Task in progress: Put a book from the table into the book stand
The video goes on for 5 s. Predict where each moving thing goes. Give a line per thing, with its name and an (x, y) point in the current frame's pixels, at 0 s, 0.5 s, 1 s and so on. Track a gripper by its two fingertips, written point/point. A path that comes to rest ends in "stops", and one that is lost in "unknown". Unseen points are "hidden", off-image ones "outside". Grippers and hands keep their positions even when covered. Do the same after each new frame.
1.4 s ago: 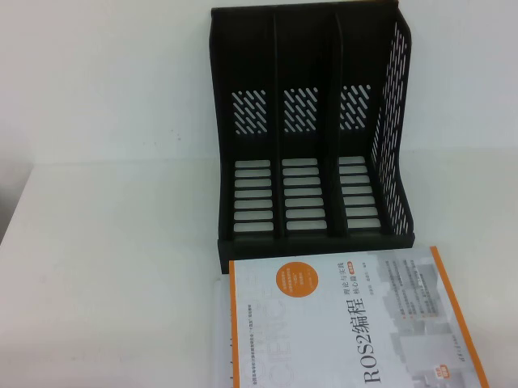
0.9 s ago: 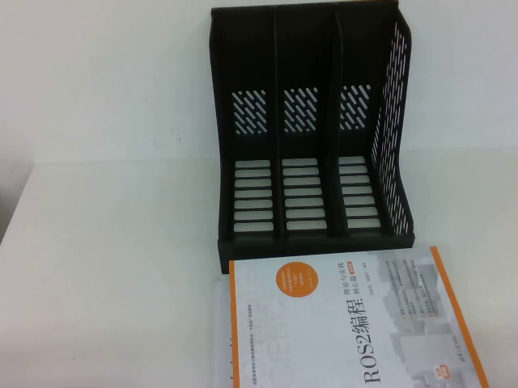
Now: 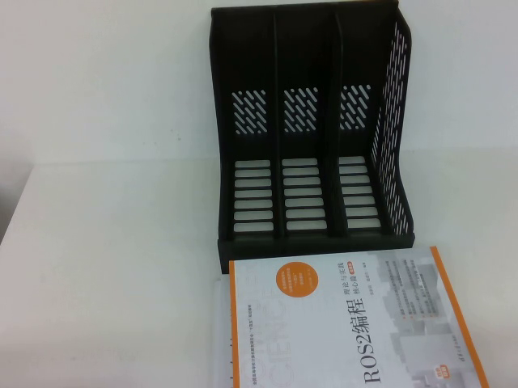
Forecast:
white and orange ROS2 book: (346, 325) (346, 325) (346, 325) (346, 325) (346, 325) (346, 325) (341, 324) (326, 323) (288, 322) (266, 321) (261, 321)
robot's left gripper: outside outside outside outside outside (103, 343)/(103, 343) (134, 333)/(134, 333) (137, 335)/(137, 335) (130, 275)/(130, 275) (83, 303)/(83, 303) (92, 377)/(92, 377)
robot's right gripper: outside outside outside outside outside outside (485, 339)/(485, 339) (446, 343)/(447, 343) (409, 342)/(410, 342) (379, 329)/(380, 329) (377, 329)/(378, 329)

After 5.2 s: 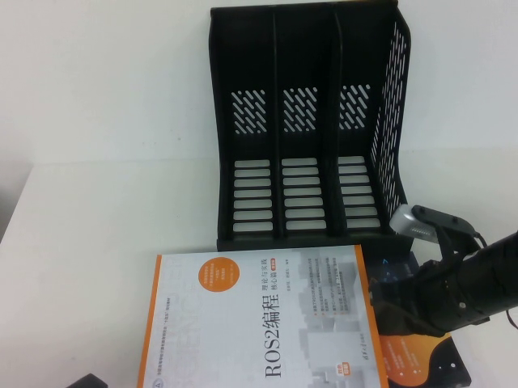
white and orange ROS2 book: (260, 321) (259, 321) (258, 322) (257, 322) (257, 322) (257, 322) (256, 324) (256, 324) (256, 324) (252, 324) (248, 324)
robot's left gripper: (104, 380)/(104, 380) (108, 384)/(108, 383) outside/(110, 371) outside outside outside/(162, 370) outside/(143, 351) outside outside (124, 366)/(133, 331) (95, 301)/(116, 277)
robot's right gripper: (376, 327)/(376, 327) (373, 323)/(374, 323) (377, 299)/(377, 299) (376, 300)/(377, 300) (375, 305)/(376, 305) (375, 312)/(375, 312) (376, 315)/(376, 315) (376, 307)/(376, 307) (376, 298)/(377, 298) (373, 313)/(373, 313) (371, 324)/(371, 325)

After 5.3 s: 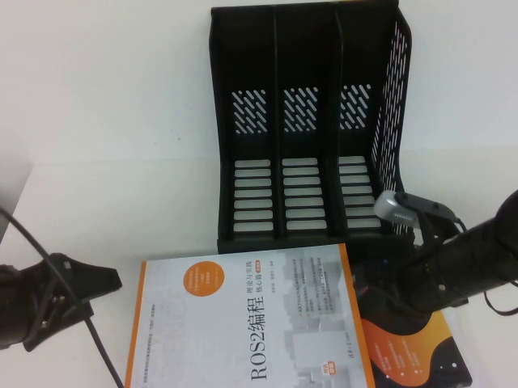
robot's left gripper: (94, 303)/(116, 277) (90, 306)/(98, 274) (128, 327)/(138, 297) (142, 337)/(152, 306) (142, 332)/(151, 301) (111, 305)/(120, 275) (99, 310)/(107, 279) (128, 332)/(138, 301) (152, 347)/(159, 314) (174, 349)/(183, 318) (177, 327)/(179, 319)
robot's right gripper: (359, 309)/(359, 309) (358, 300)/(358, 300) (358, 300)/(358, 300) (357, 299)/(357, 299) (357, 299)/(357, 300) (363, 289)/(363, 289) (338, 298)/(338, 298) (325, 320)/(325, 320) (325, 320)/(325, 320) (324, 320)/(325, 320) (339, 304)/(339, 304)

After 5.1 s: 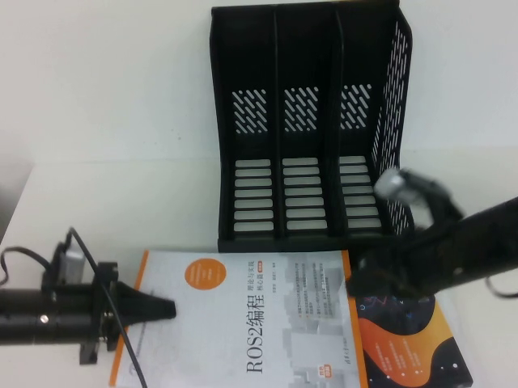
white and orange ROS2 book: (241, 318) (204, 257) (147, 83) (162, 73) (178, 63) (193, 53) (179, 43) (185, 40) (198, 63) (213, 103) (228, 142)
robot's left gripper: (174, 317)/(176, 310) (146, 217)/(149, 211) (89, 31)/(94, 23) (156, 22)/(164, 17) (174, 36)/(183, 32) outside outside outside (167, 4)/outside (206, 67)/(214, 64) (209, 93)/(223, 89)
robot's right gripper: (348, 285)/(349, 285) (373, 258)/(373, 258) (394, 282)/(394, 282) (408, 291)/(409, 291) (411, 294)/(411, 293) (411, 294)/(411, 294) (411, 294)/(411, 294) (412, 305)/(413, 305) (415, 318)/(416, 318) (414, 310)/(414, 310) (413, 310)/(414, 310)

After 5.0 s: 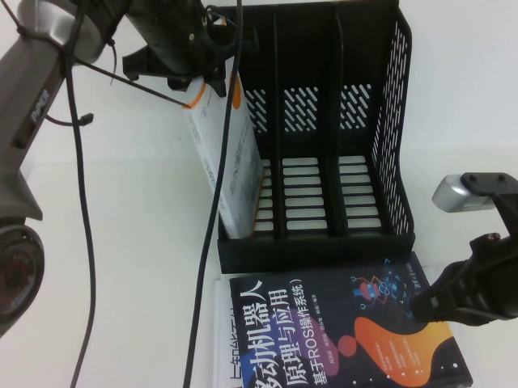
white and orange ROS2 book: (228, 142) (237, 139) (246, 135) (257, 135) stops
robot's left gripper: (209, 93)/(223, 89) (174, 64)/(206, 53) outside outside outside outside outside outside outside outside outside
robot's right gripper: (413, 310)/(414, 310) (429, 293)/(429, 292) outside outside outside outside stops

